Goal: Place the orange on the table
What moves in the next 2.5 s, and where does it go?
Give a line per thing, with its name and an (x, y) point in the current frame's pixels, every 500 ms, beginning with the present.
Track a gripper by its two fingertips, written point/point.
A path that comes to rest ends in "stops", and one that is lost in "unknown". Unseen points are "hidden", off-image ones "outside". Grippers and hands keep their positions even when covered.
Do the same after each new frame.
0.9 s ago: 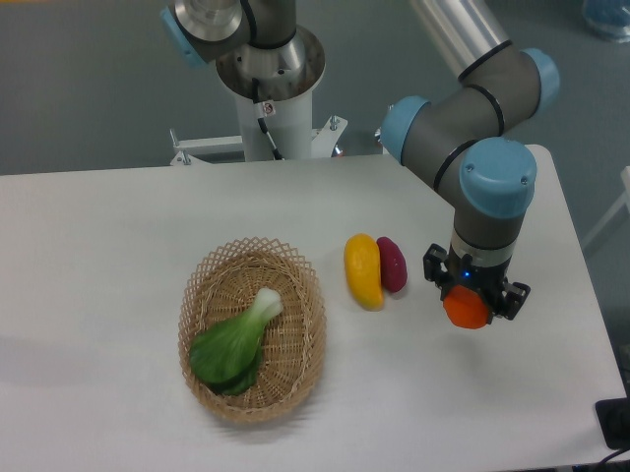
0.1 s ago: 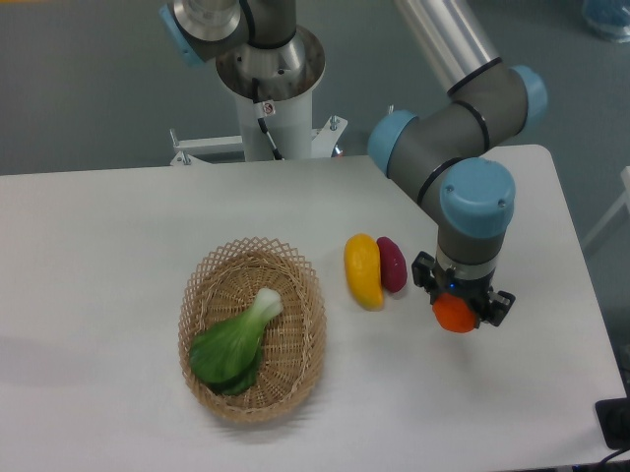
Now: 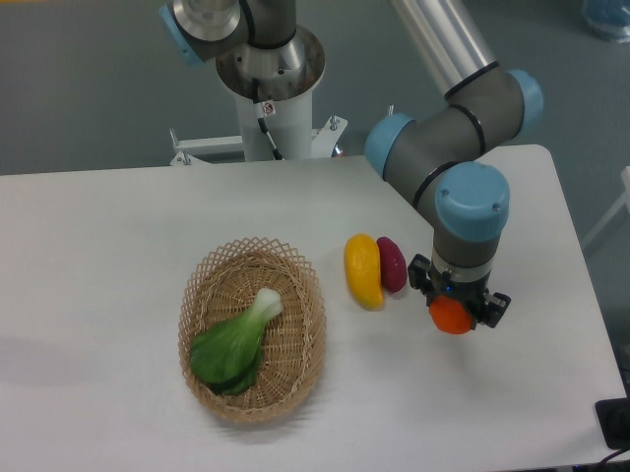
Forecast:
orange: (452, 312) (439, 327) (438, 349) (432, 353) stops
gripper: (466, 320)/(438, 305) (456, 337)/(426, 322) (455, 340)/(414, 319) (472, 336)/(418, 314) (504, 316)/(447, 296) (521, 324)/(462, 301)

